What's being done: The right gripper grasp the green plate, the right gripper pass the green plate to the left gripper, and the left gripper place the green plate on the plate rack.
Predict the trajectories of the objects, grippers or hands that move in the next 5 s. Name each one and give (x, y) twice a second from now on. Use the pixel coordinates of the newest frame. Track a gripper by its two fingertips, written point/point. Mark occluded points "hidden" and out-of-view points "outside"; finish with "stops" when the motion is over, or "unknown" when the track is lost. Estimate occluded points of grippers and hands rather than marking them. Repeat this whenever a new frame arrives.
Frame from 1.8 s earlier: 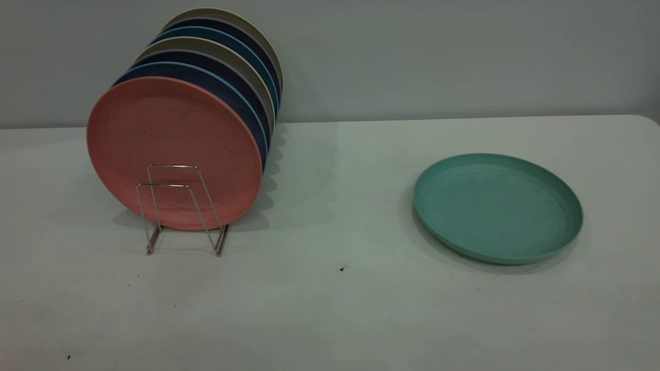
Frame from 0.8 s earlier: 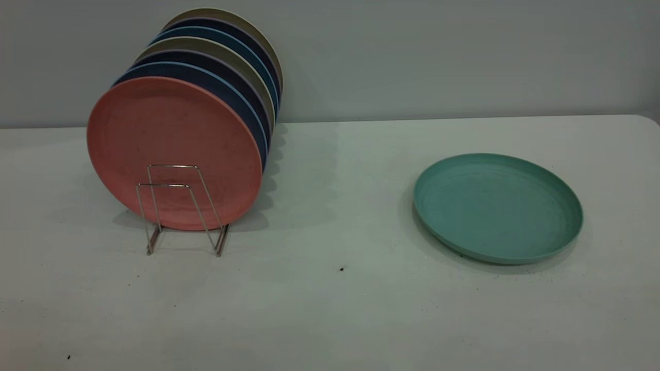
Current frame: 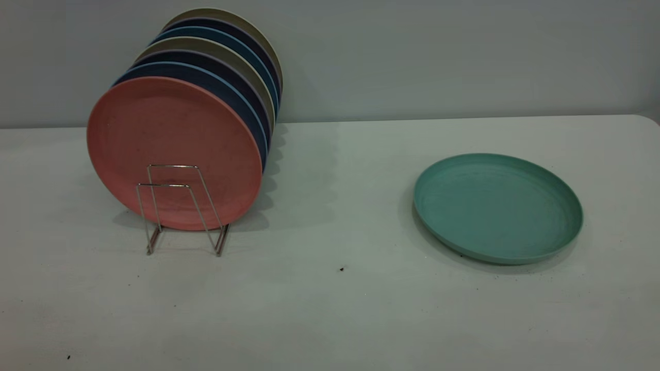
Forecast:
green plate: (498, 208) (498, 208) (498, 208) (498, 208) (498, 208) (498, 208) (494, 208) (448, 206) (404, 196) (368, 182) (347, 188)
robot's left gripper: outside outside outside (22, 55)/(68, 56) (159, 119)/(199, 121) (209, 135)/(250, 134) (216, 143)/(256, 142) (226, 169)/(266, 165) (259, 183)/(298, 173) (278, 177)/(313, 164) (295, 171)/(315, 163)
robot's right gripper: outside outside outside (576, 142)/(618, 147) (571, 181)/(602, 198) (561, 216)/(587, 235) (550, 222)/(566, 236) (536, 225)/(537, 226) (470, 215)/(471, 216) (442, 186)/(442, 187) (428, 192)/(429, 193)

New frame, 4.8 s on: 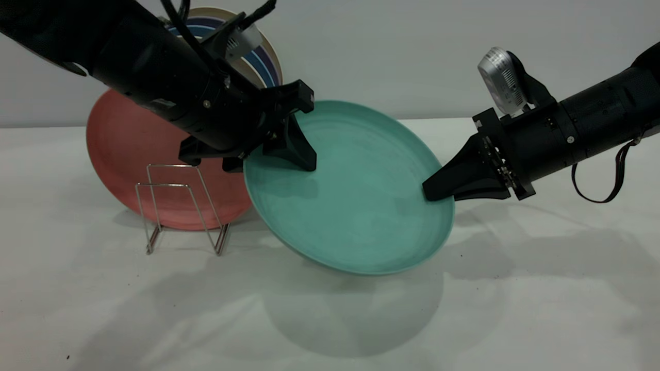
green plate: (349, 188) (345, 190) (309, 153) (209, 80) (111, 58) (92, 62) (97, 76) (113, 97) (123, 112) (142, 141) (162, 172)
robot's left gripper: (295, 172)/(316, 164) (307, 162)/(314, 159) (294, 123)/(301, 124) (176, 6)/(180, 11) outside (79, 8)/(77, 16) (112, 8)/(110, 18) (129, 37)/(125, 46) (139, 59)/(135, 67) (147, 69)/(143, 80) (149, 64)/(141, 85)
robot's right gripper: (428, 192)/(429, 192) (430, 174)/(440, 184) (517, 5)/(532, 30) outside outside outside outside outside outside stops

